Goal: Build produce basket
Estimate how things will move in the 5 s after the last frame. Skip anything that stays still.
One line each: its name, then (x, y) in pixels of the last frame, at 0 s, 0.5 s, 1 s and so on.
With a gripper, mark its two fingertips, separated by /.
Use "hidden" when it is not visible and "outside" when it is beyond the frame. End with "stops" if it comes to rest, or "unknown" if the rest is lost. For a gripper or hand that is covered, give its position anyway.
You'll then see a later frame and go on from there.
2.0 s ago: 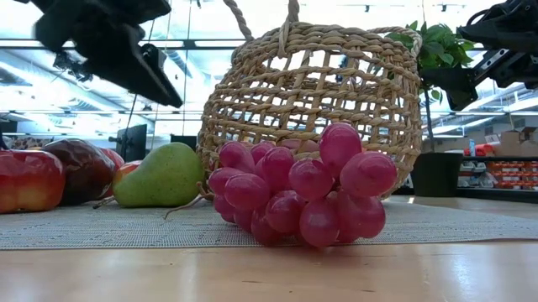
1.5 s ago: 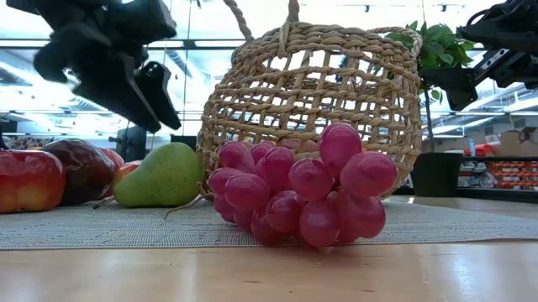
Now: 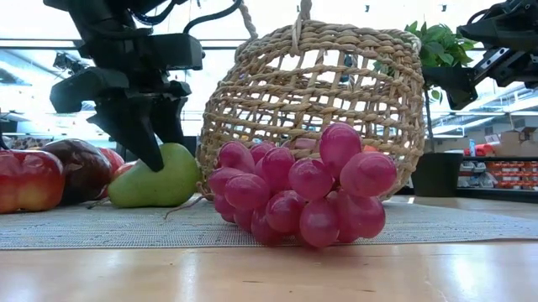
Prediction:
green pear: (159, 178) (156, 148) (166, 83) (185, 0) hidden (250, 0) (273, 1) (309, 3) (334, 2) stops
robot's left gripper: (178, 149)/(158, 158) (178, 116)/(159, 122) (181, 60)/(167, 52) outside outside outside outside outside outside outside outside

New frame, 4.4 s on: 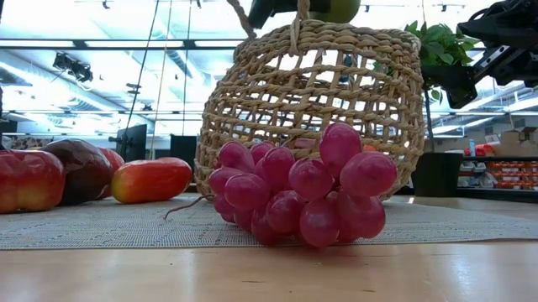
green pear: (335, 2) (335, 3) (341, 2) (350, 2) (350, 3) (338, 0) (329, 0) hidden hidden hidden hidden

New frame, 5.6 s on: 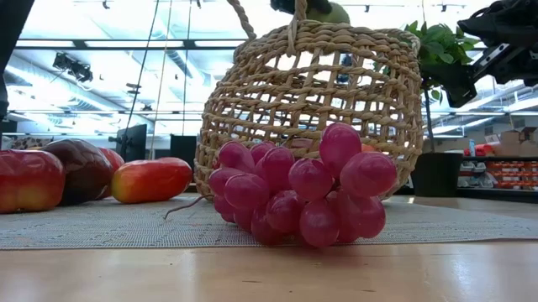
green pear: (324, 25) (323, 57) (321, 89) (307, 121) (294, 139) (287, 147) (280, 155) stops
robot's left gripper: (322, 11)/outside (326, 42)/(327, 52) (333, 61)/(323, 78) (323, 99)/(299, 113) (321, 105)/(293, 121) (316, 33)/(300, 52) outside (204, 28)/(205, 31) (151, 66)/(159, 69) (154, 135)/(170, 132) (157, 150)/(170, 149)

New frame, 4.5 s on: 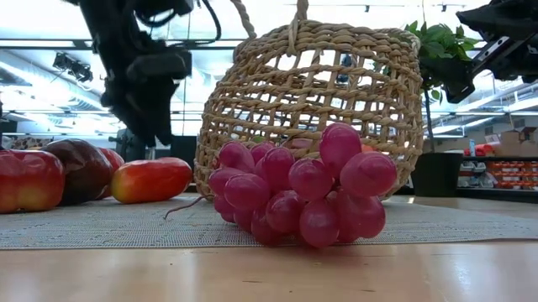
red-orange mango: (151, 180) (151, 180) (150, 180) (150, 179) (156, 154) (182, 83) hidden hidden (296, 0) (309, 0) hidden
robot's left gripper: (154, 135)/(170, 132) (157, 150)/(170, 149) (153, 152)/(168, 153) (146, 178)/(160, 185) (147, 159)/(158, 165) (191, 63)/(206, 67) outside outside outside outside outside

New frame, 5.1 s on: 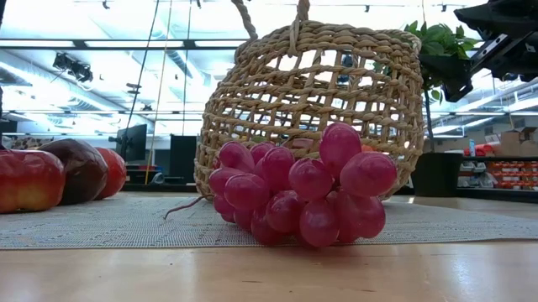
red-orange mango: hidden hidden (319, 0) hidden hidden (343, 16) (350, 49) (341, 82) (328, 128) (319, 155) (319, 155)
robot's left gripper: outside outside outside outside outside (352, 21)/outside (350, 45)/(348, 57) (350, 74)/(325, 93) (347, 78)/(320, 106) outside/(320, 16) outside/(247, 15)

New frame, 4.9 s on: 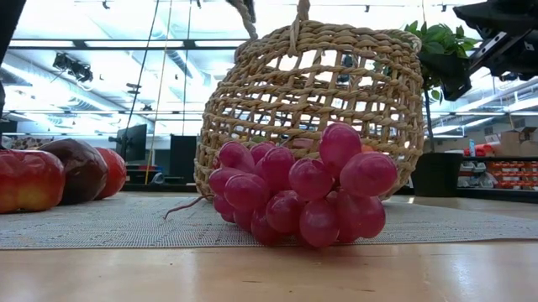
round red apple: (101, 174) (101, 174) (101, 174) (101, 174) (101, 174) (101, 174) (102, 174) (103, 174) (116, 168) (153, 117) (190, 66)
robot's left gripper: outside/(259, 11) (201, 9)/(211, 22) (102, 65)/(110, 71) (68, 77)/(83, 82) (85, 124)/(103, 126) (105, 127)/(134, 127) (92, 148)/(119, 156) (91, 154)/(113, 165) (104, 151)/(123, 159) (113, 149)/(127, 155) (174, 89)/(192, 80)

